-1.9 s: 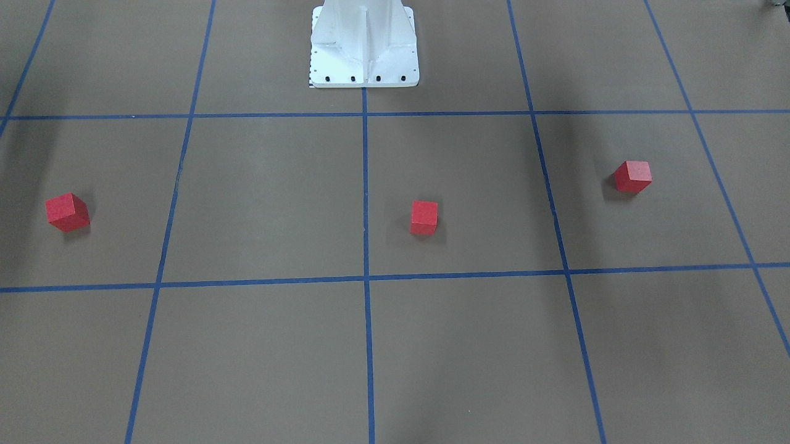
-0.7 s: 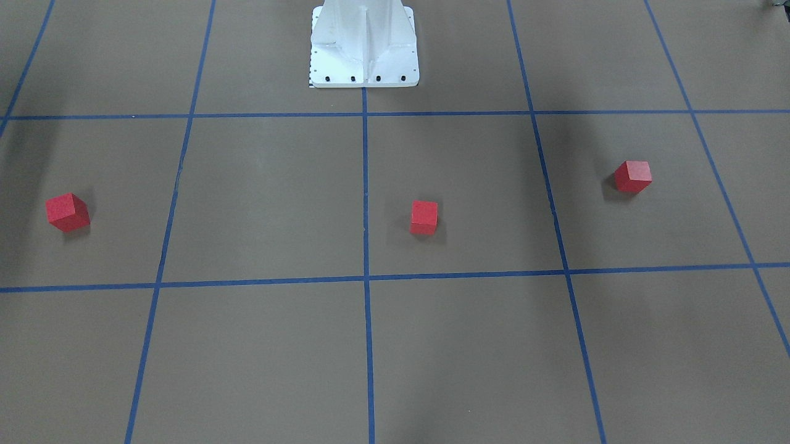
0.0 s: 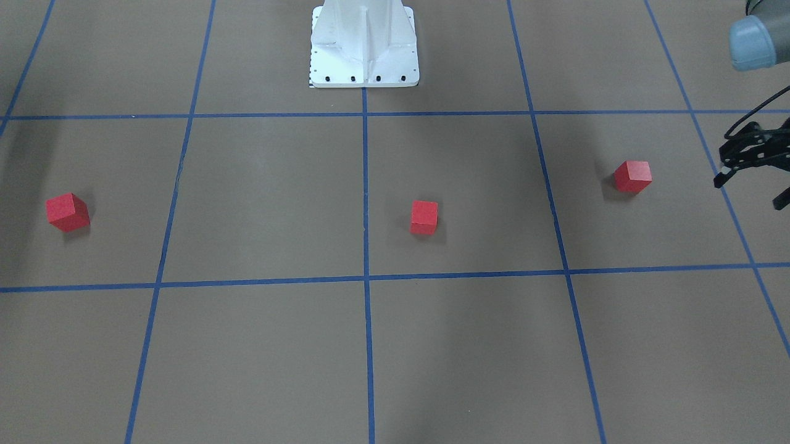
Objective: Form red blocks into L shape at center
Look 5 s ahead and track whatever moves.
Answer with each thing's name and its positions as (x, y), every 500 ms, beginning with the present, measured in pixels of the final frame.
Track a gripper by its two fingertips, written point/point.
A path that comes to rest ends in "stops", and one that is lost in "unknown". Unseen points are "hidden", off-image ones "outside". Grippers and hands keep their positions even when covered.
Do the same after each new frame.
robot's left gripper: (778, 205)/(722, 185) (654, 208)/(604, 196) (546, 182)/(496, 177) (474, 176)/(427, 173) (454, 198)/(409, 195) (452, 206)/(408, 204) (443, 211)/(400, 209) (442, 214)/(399, 212) (441, 222)/(399, 220) (436, 225)/(405, 223) (428, 222)/(403, 221)

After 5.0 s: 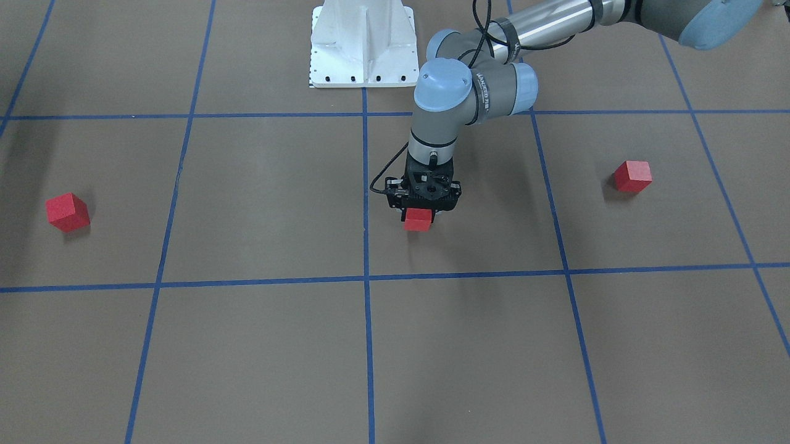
red block: (418, 217) (400, 227) (383, 236) (370, 243) stops
robot's left gripper: (429, 223)/(404, 221) (407, 224)/(381, 223) (383, 237)/(356, 240) (383, 249)/(357, 252) (382, 249)/(356, 251) (382, 249)/(357, 251) (390, 248)/(350, 248) (391, 246)/(345, 245) (436, 244)/(388, 244) (499, 246)/(451, 245) (517, 247)/(469, 246)
robot's right gripper: outside outside outside outside outside outside outside outside outside (30, 178)/outside (65, 199)/(17, 221)

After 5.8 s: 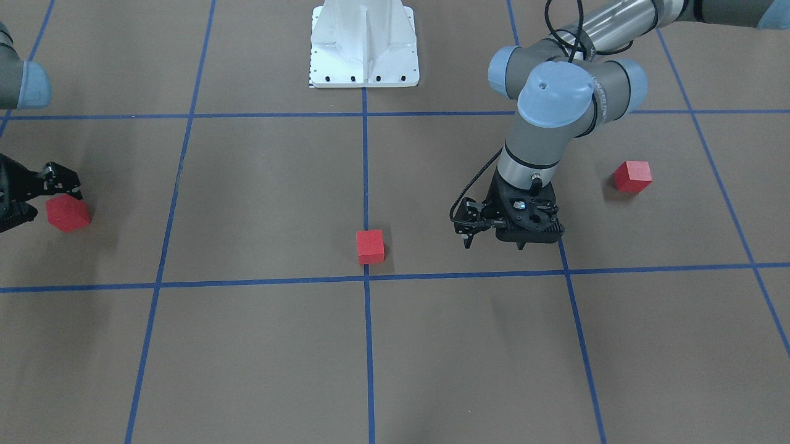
red block: (68, 212) (67, 213) (67, 214) (83, 214) (204, 200) (307, 190) (324, 199) (342, 207) (357, 214) (362, 218) (367, 221)
robot's left gripper: (517, 248)/(469, 246) (517, 248)/(468, 246) (516, 247)/(467, 246) (516, 246)/(468, 244) (534, 240)/(487, 238) (582, 235)/(534, 232) (608, 235)/(560, 232) (608, 236)/(561, 233) stops
robot's right gripper: (81, 197)/(36, 217) (86, 196)/(42, 214) (76, 200)/(49, 211) (96, 201)/(68, 210) (210, 199)/(184, 206) (329, 174)/(305, 180) (371, 177)/(347, 181) (370, 193)/(346, 196) (369, 203)/(345, 206) (378, 208)/(354, 212) (378, 208)/(354, 212)

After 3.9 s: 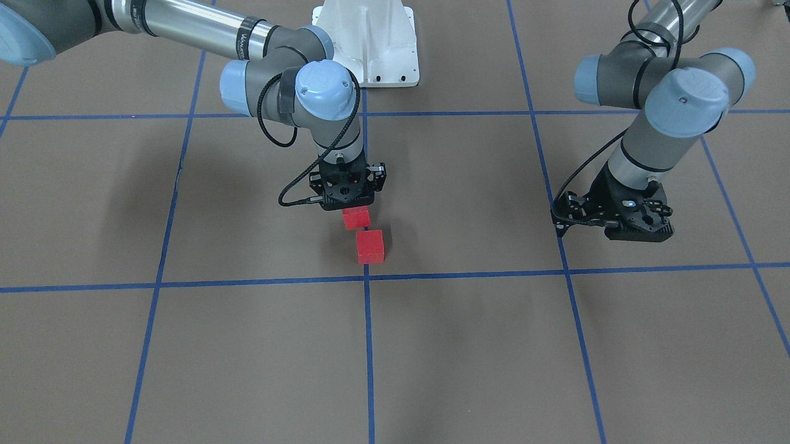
red block: (355, 213) (361, 217) (366, 221) stops
robot's left gripper: (608, 237)/(561, 234) (608, 241)/(561, 238) (608, 242)/(561, 239) (609, 242)/(561, 239) (608, 243)/(561, 239) (608, 243)/(561, 240) (608, 243)/(561, 240) (609, 243)/(562, 240) (633, 228)/(585, 222) (677, 188)/(632, 182) (690, 173)/(647, 171)
robot's right gripper: (367, 202)/(343, 205) (378, 207)/(354, 211) (378, 208)/(354, 212) (377, 210)/(353, 214) (377, 211)/(353, 215) (377, 212)/(349, 216) (379, 212)/(346, 217) (381, 213)/(340, 219) (338, 233)/(289, 235) (258, 249)/(206, 252) (216, 250)/(163, 256)

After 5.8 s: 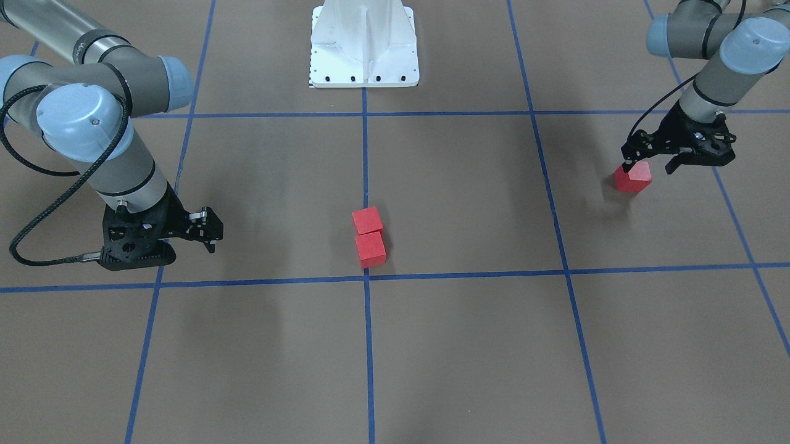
red block: (632, 176) (632, 176) (632, 176) (631, 177) (627, 180) (619, 187) (594, 205) (544, 225) (490, 238) (458, 237) (429, 237)
robot's left gripper: (666, 173)/(626, 171) (659, 174)/(619, 172) (653, 174)/(613, 172) (653, 174)/(614, 172) (639, 178)/(616, 177) (631, 185)/(607, 183) (608, 205)/(584, 205) (553, 216)/(531, 225) (494, 227)/(481, 246) (438, 234)/(433, 258) (425, 225)/(423, 249)
robot's right gripper: (211, 250)/(158, 255) (210, 250)/(156, 255) (209, 250)/(156, 255) (210, 250)/(157, 254) (210, 250)/(157, 255) (210, 250)/(157, 255) (210, 250)/(157, 255) (208, 251)/(155, 256) (201, 253)/(147, 258) (166, 254)/(113, 263) (160, 246)/(108, 257)

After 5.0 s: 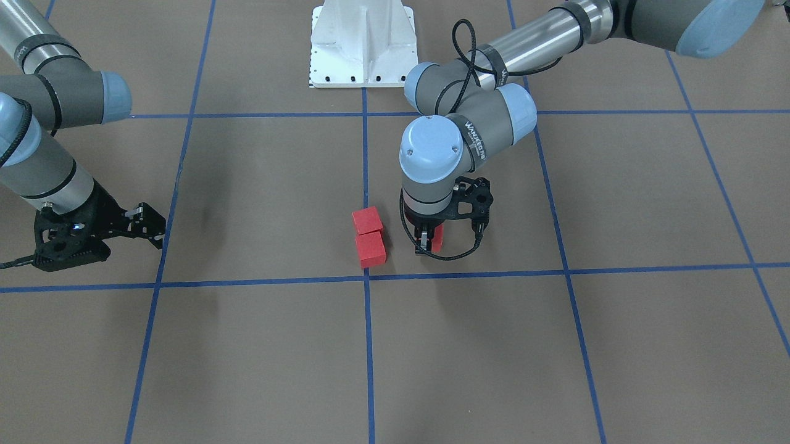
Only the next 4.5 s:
red block: (430, 237) (421, 239) (412, 241) (403, 243) stops
robot's left gripper: (426, 226)/(424, 250) (419, 225)/(419, 250) (405, 235)/(406, 260) (397, 231)/(398, 255) (393, 226)/(394, 251) stops

